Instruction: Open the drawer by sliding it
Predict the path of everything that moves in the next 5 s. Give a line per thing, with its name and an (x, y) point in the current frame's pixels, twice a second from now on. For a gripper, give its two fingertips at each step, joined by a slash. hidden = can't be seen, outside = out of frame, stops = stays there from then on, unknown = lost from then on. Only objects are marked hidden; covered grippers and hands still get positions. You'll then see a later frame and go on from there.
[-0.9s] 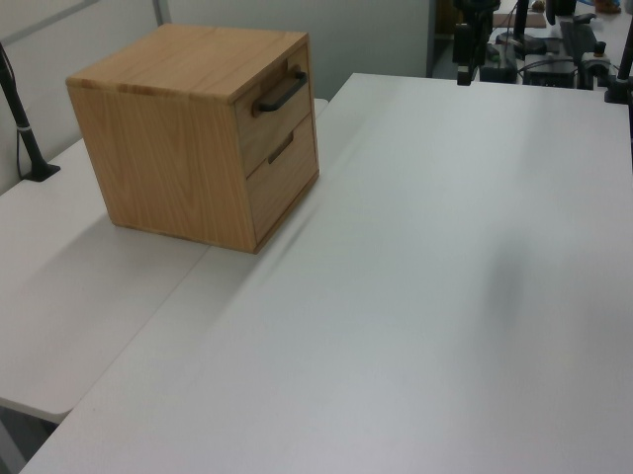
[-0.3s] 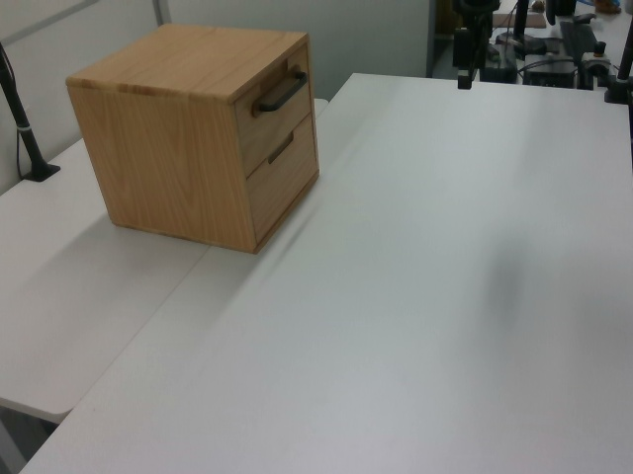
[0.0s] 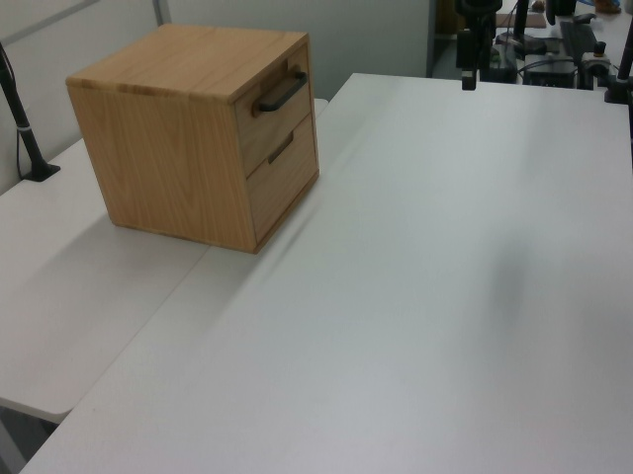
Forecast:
wooden drawer with black handle: (259, 109) (259, 109) (259, 109) (259, 109) (259, 109) (259, 109) (259, 109) (259, 109) (259, 109) (264, 109) (287, 113)
gripper: (483, 70)/(469, 90) (488, 72)/(462, 91) (454, 80)/(410, 84) (401, 82)/(357, 65) (355, 95)/(318, 66) (323, 112)/(293, 78) (306, 110)/(283, 79) (293, 99)/(283, 84) (291, 97)/(286, 91) (293, 98)/(289, 91) (329, 101)/(324, 95)

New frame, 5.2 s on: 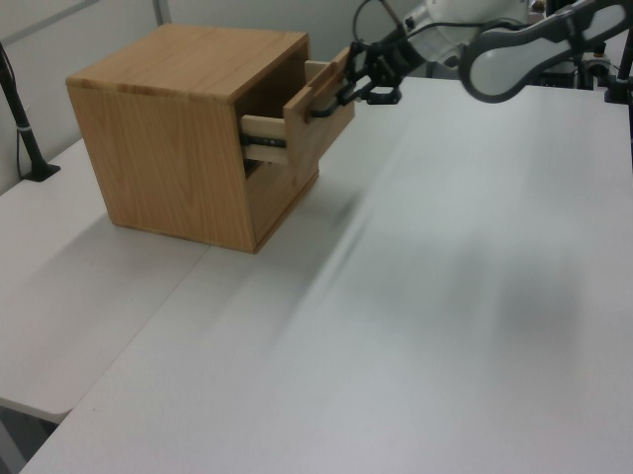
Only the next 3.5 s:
wooden drawer with black handle: (298, 116) (318, 119) stops
gripper: (344, 103)/(339, 96) (369, 105)/(364, 98) (372, 106)/(365, 96) (401, 87)/(371, 56) (444, 77)/(398, 62) (487, 83)/(454, 98) (507, 69)/(503, 94) (485, 75)/(483, 99)

